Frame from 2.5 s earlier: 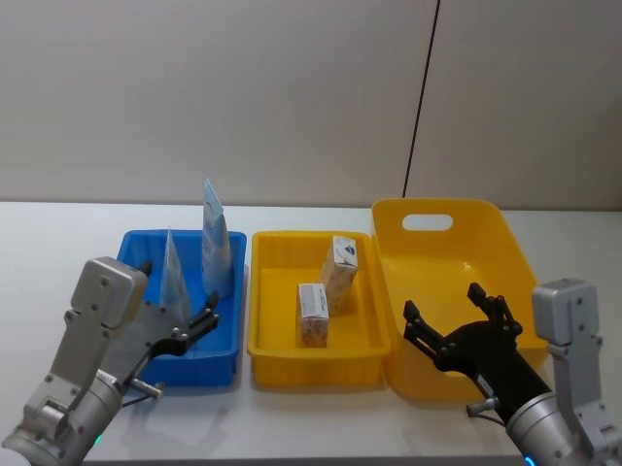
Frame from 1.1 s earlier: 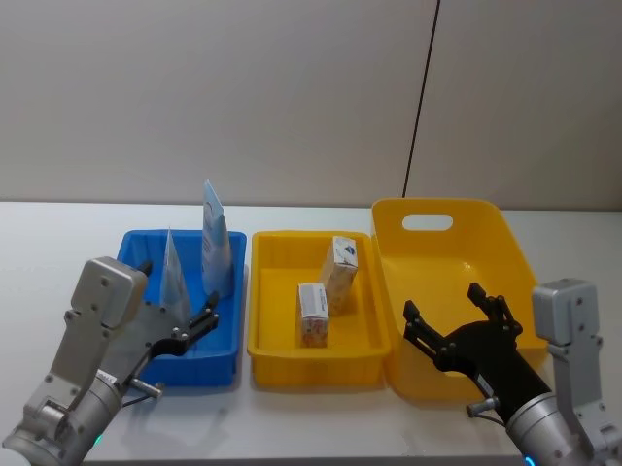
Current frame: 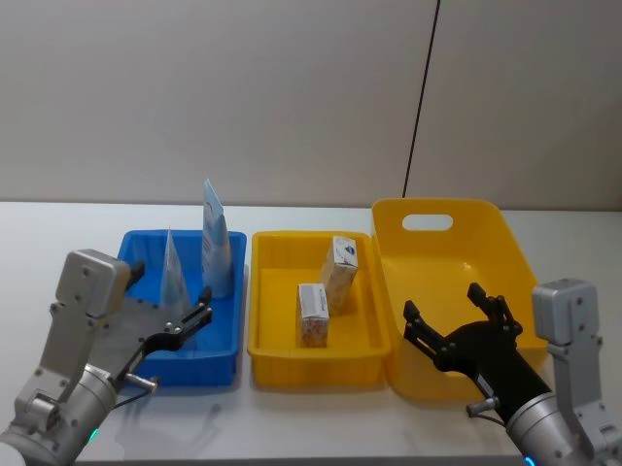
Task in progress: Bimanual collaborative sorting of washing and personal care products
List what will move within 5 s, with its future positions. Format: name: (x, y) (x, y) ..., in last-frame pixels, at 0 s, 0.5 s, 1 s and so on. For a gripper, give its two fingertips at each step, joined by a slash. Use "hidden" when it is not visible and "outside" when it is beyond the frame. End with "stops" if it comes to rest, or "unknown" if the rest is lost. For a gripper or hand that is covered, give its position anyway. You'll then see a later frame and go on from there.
light blue and white cleanser tube: (175, 296) (175, 296) (175, 296) (175, 296) (171, 293) (167, 289) (163, 277) (161, 265) (182, 234) (217, 217) (254, 224)
robot's left gripper: (143, 265)/(206, 291) (125, 278)/(188, 296) (126, 293)/(185, 308) (132, 293)/(187, 308) (135, 284)/(187, 296) (140, 283)/(188, 293) (153, 285)/(179, 290) (160, 268)/(179, 274) (183, 234)/(200, 242) (228, 221)/(244, 230) (289, 227)/(302, 237)

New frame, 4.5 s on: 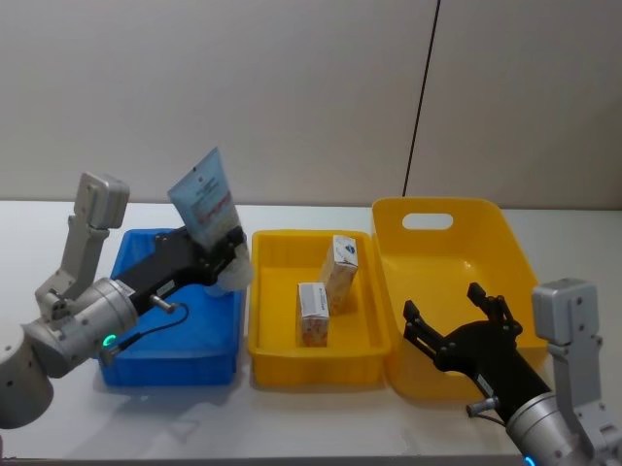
light blue and white cleanser tube: (214, 217) (251, 223) (284, 234) (317, 245) (324, 249) stops
robot's left gripper: (223, 222)/(239, 231) (286, 226)/(299, 236) (325, 244)/(337, 255) (336, 252)/(348, 263) (339, 254)/(351, 265) stops
robot's right gripper: (407, 304)/(470, 285) (407, 304)/(470, 285) (404, 305)/(466, 284) (382, 316)/(440, 289) (356, 334)/(411, 298) (331, 327)/(383, 287) (308, 319)/(360, 279) (306, 311)/(358, 273) (301, 299)/(353, 264) (306, 287)/(340, 265) (309, 284)/(336, 266)

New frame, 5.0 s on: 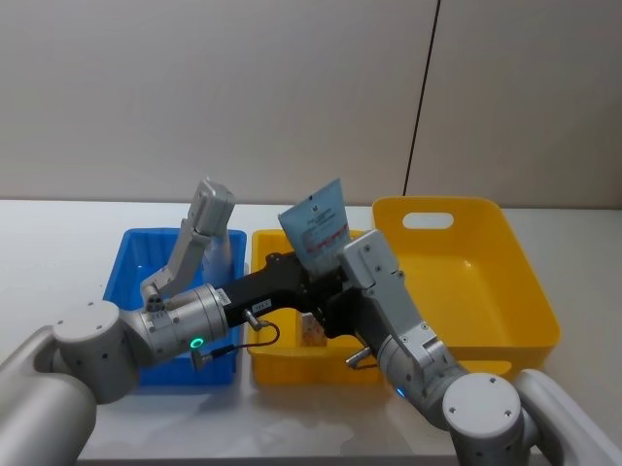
light blue and white cleanser tube: (326, 251) (327, 254) (373, 234) (446, 196) (486, 196) (489, 210) (485, 223) (478, 235) (451, 266) (450, 280) (451, 282)
robot's left gripper: (340, 253)/(354, 267) (332, 247)/(363, 275) stops
robot's right gripper: (308, 284)/(336, 266) (315, 281)/(339, 266) (359, 260)/(380, 250) (435, 215)/(456, 210) (474, 218)/(494, 217) (469, 239)/(488, 239) (465, 250)/(482, 251) (454, 254)/(485, 256) (440, 255)/(497, 259) (439, 249)/(498, 254) (432, 214)/(492, 222)

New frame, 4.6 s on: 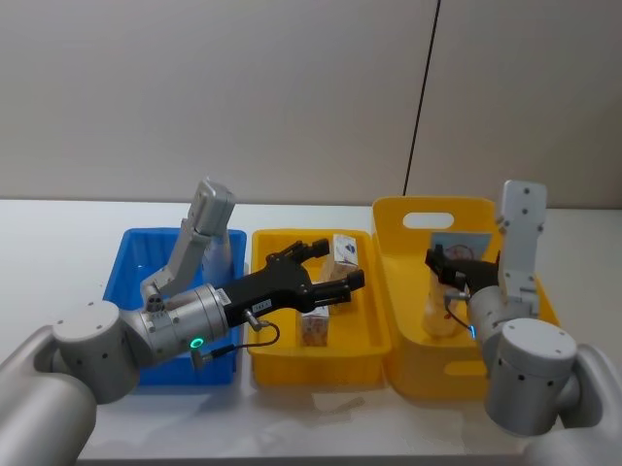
robot's left gripper: (330, 245)/(364, 277) (330, 245)/(364, 277) (319, 249)/(355, 280) (284, 259)/(325, 290) (248, 265)/(294, 296) (211, 267)/(263, 298) (171, 266)/(229, 298) (150, 264)/(213, 296) stops
robot's right gripper: (438, 244)/(498, 249) (429, 204)/(488, 213) (423, 188)/(483, 197) (427, 219)/(489, 220) (419, 266)/(481, 256) (407, 303)/(470, 284) (407, 304)/(470, 285) (408, 304)/(470, 285) (394, 306)/(456, 286) (342, 318)/(402, 293) (305, 328)/(364, 304)

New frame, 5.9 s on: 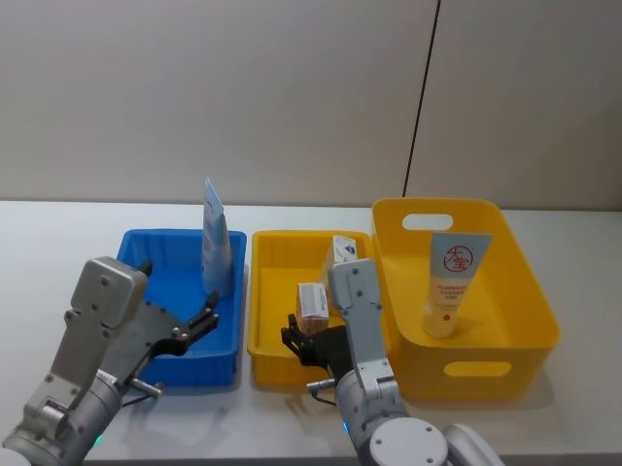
pink and white soap box: (312, 315) (312, 315) (313, 315) (313, 312) (312, 301) (314, 252) (361, 187) (435, 187) (473, 207) (477, 241) (475, 276)
robot's right gripper: (291, 317)/(351, 303) (291, 316)/(350, 305) (295, 312)/(344, 303) (307, 309)/(330, 305) (304, 296)/(325, 293) (304, 235)/(326, 234) (365, 161)/(389, 164) (447, 164)/(472, 168) (480, 191)/(506, 193) (478, 223)/(504, 223) (472, 260)/(496, 257)

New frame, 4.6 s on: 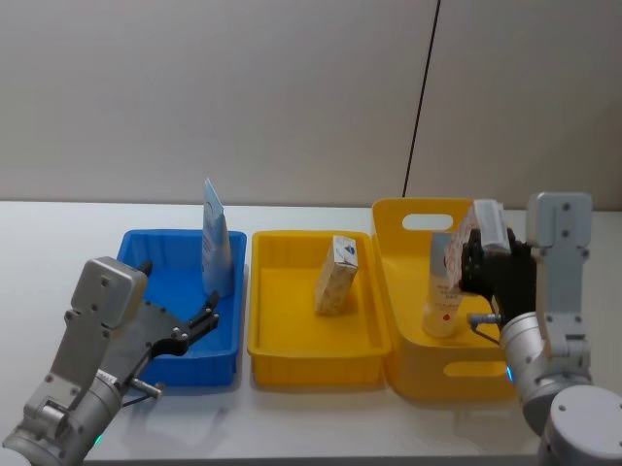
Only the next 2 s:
pink and white soap box: (476, 248) (476, 279) (479, 300) (472, 341) (472, 342)
robot's right gripper: (476, 232)/(501, 231) (472, 263)/(496, 261) (466, 273)/(501, 270) (452, 279)/(516, 272) (448, 259)/(515, 255)

